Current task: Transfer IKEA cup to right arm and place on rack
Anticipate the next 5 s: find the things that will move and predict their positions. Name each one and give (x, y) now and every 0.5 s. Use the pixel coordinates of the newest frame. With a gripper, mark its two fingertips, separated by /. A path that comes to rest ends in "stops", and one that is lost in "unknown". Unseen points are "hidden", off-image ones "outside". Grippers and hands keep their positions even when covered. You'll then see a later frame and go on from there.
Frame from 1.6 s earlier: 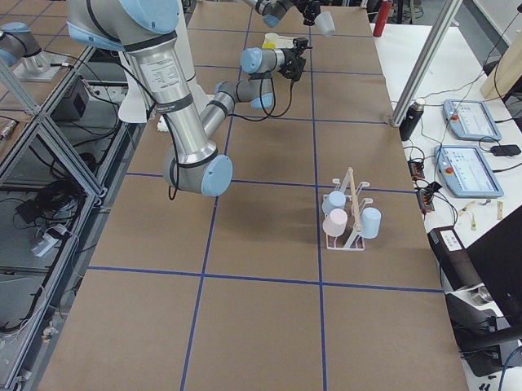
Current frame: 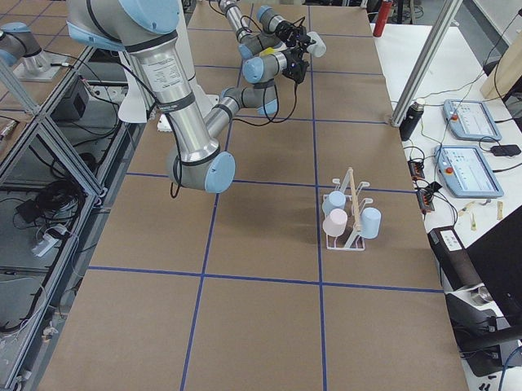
grey cup: (315, 44) (313, 48) (311, 51) (310, 52) (310, 53) (309, 53) (314, 53) (329, 64) (351, 89) (383, 130) (387, 161)
robot's left gripper: (309, 50)/(310, 50) (308, 51)/(308, 51) (304, 55)/(305, 55) (303, 56)/(303, 56) (302, 56)/(302, 56) (301, 55)/(302, 55) (297, 60)/(305, 47) (297, 59)/(306, 39) (304, 56)/(312, 39) (305, 50)/(310, 36) (304, 49)/(310, 35)
robot's right gripper: (315, 42)/(309, 63) (315, 43)/(309, 64) (315, 43)/(309, 63) (315, 42)/(309, 63) (315, 42)/(309, 62) (316, 44)/(311, 60) (319, 44)/(314, 59) (333, 51)/(329, 68) (358, 85)/(355, 102) (388, 126)/(387, 142) (400, 166)/(401, 182)

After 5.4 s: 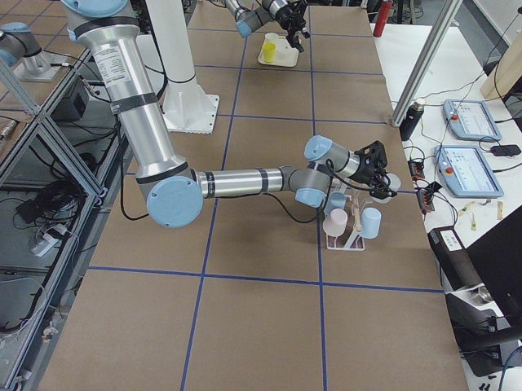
grey cup: (387, 187) (380, 187) (373, 187) (369, 190) (369, 194) (369, 199) (368, 202) (367, 204) stops
robot's left gripper: (304, 50)/(309, 37) (303, 50)/(309, 38) (303, 51)/(308, 38) (303, 51)/(308, 38) (302, 51)/(308, 38) (302, 51)/(308, 38) (302, 51)/(308, 38) (302, 51)/(307, 38) (299, 44)/(302, 35) (300, 30)/(300, 27) (293, 22)/(289, 25)
robot's right gripper: (391, 179)/(395, 194) (379, 183)/(382, 199) (373, 184)/(377, 200) (372, 180)/(376, 195) (371, 185)/(375, 200) (374, 193)/(378, 208) (374, 191)/(379, 210) (373, 188)/(379, 209) (370, 175)/(377, 197) (365, 149)/(372, 171) (353, 107)/(355, 131)

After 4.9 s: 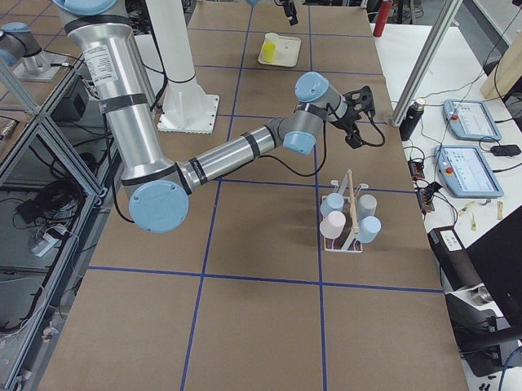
cream cup: (272, 42) (272, 42) (272, 42) (272, 42) (272, 42) (272, 42) (272, 42) (276, 38) (282, 32) (289, 27) (304, 29)
robot's left gripper: (296, 23)/(293, 25) (288, 22)/(281, 27) (284, 23)/(276, 29) (283, 25)/(274, 31) (282, 25)/(274, 32) (282, 27)/(274, 33) (281, 32)/(274, 38) (278, 37)/(276, 38) (276, 33)/(275, 33) (291, 20)/(290, 21) (312, 19)/(312, 19)
robot's right gripper: (358, 119)/(362, 142) (343, 89)/(341, 113) (337, 84)/(334, 107) (336, 84)/(333, 107) (335, 86)/(333, 110) (335, 87)/(333, 111) (335, 89)/(333, 112) (335, 88)/(332, 111) (334, 86)/(332, 110) (333, 84)/(331, 108) (334, 81)/(331, 105)

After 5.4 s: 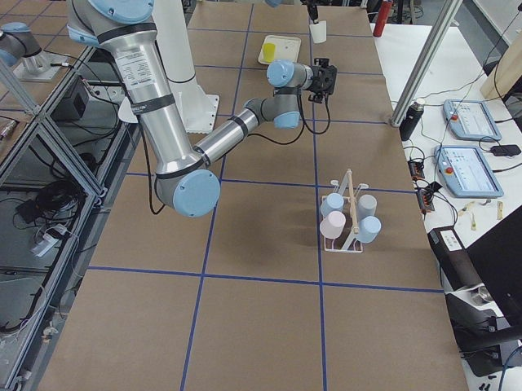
cream cup: (318, 32) (319, 33) (317, 36) (312, 41) (309, 45) (307, 48) (305, 52) (307, 56) (313, 62) (319, 68) (326, 79)
robot's left gripper: (318, 27)/(318, 27) (317, 35)/(318, 35) (315, 38)/(315, 37) (308, 46)/(308, 45) (303, 51)/(303, 51) (299, 56)/(299, 55) (297, 58)/(297, 57) (297, 59)/(298, 58) (296, 61)/(299, 53) (296, 63)/(302, 41) (302, 55)/(306, 36)
robot's right gripper: (331, 70)/(327, 95) (324, 61)/(319, 84) (315, 50)/(310, 73) (312, 41)/(307, 63) (311, 40)/(306, 62) (310, 42)/(305, 64) (309, 42)/(304, 64) (309, 43)/(304, 63) (309, 45)/(305, 61) (319, 46)/(315, 62) (331, 72)/(328, 89)

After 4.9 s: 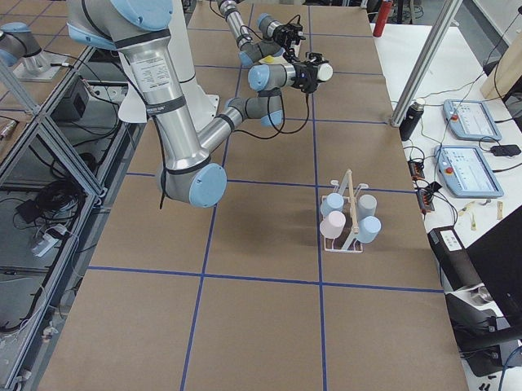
cream cup: (323, 72) (333, 102) (343, 138) (338, 154) (334, 169) (335, 172) (337, 175) (333, 182) (329, 187) stops
robot's left gripper: (300, 59)/(305, 39) (308, 43)/(310, 28) (311, 20)/(310, 13) (304, 17)/(301, 13) (302, 18)/(299, 14) (302, 18)/(299, 14) (302, 18)/(299, 14) (302, 18)/(299, 14) (301, 20)/(299, 17) (298, 28)/(295, 24) (306, 27)/(303, 26)
robot's right gripper: (328, 62)/(325, 79) (338, 96)/(336, 112) (347, 132)/(347, 147) (344, 154)/(346, 168) (339, 163)/(342, 176) (340, 166)/(342, 179) (342, 168)/(345, 181) (341, 168)/(344, 181) (334, 155)/(339, 173) (330, 141)/(335, 160) (327, 127)/(331, 148)

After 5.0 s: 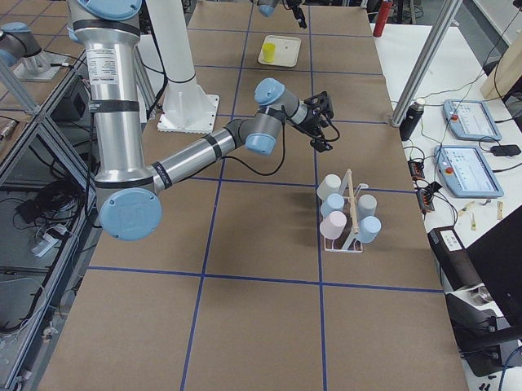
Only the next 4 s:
yellow cup: (268, 52) (268, 52) (268, 52) (268, 52) (268, 52) (268, 52) (268, 52) (275, 48) (291, 39)
robot's left gripper: (306, 27)/(302, 26) (304, 23)/(300, 26) (286, 31)/(281, 36) (276, 35)/(270, 40) (273, 39)/(267, 43) (270, 43)/(266, 46) (270, 47)/(268, 48) (274, 44)/(274, 44) (292, 33)/(292, 33)
robot's right gripper: (327, 127)/(331, 148) (324, 113)/(326, 136) (325, 97)/(323, 121) (324, 93)/(322, 117) (323, 93)/(321, 117) (324, 94)/(322, 118) (324, 94)/(322, 118) (324, 93)/(321, 117) (322, 89)/(320, 114)

